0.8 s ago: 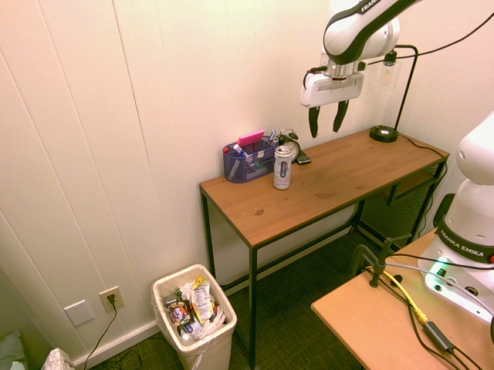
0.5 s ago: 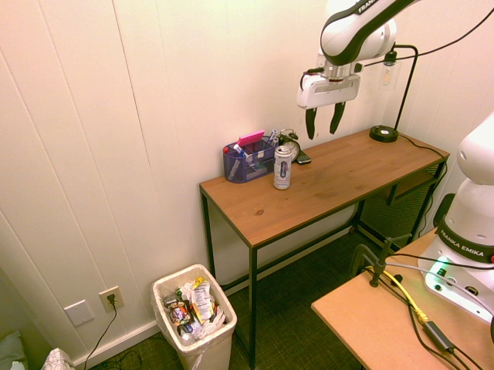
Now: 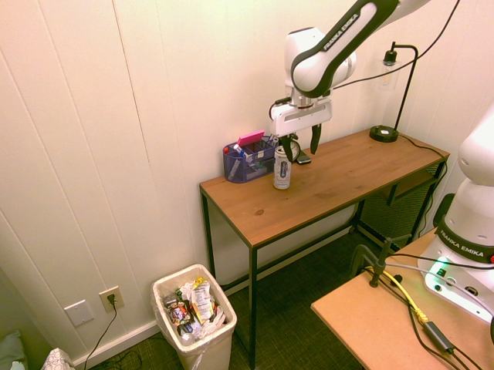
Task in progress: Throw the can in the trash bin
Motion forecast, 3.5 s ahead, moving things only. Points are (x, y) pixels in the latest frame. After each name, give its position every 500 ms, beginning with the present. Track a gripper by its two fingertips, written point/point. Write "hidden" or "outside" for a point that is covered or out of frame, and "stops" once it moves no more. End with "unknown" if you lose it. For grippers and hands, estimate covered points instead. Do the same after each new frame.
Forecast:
silver drink can: (283, 168) (283, 168) (280, 164) (277, 160) (269, 159) (227, 181) (196, 219) (200, 284)
robot gripper: (292, 162)/(313, 154) (271, 171)/(293, 162) (271, 169)/(289, 160) (272, 167)/(286, 157) (268, 169)/(278, 158) (225, 191)/(236, 180) (190, 207)/(204, 196) (178, 203)/(198, 193)

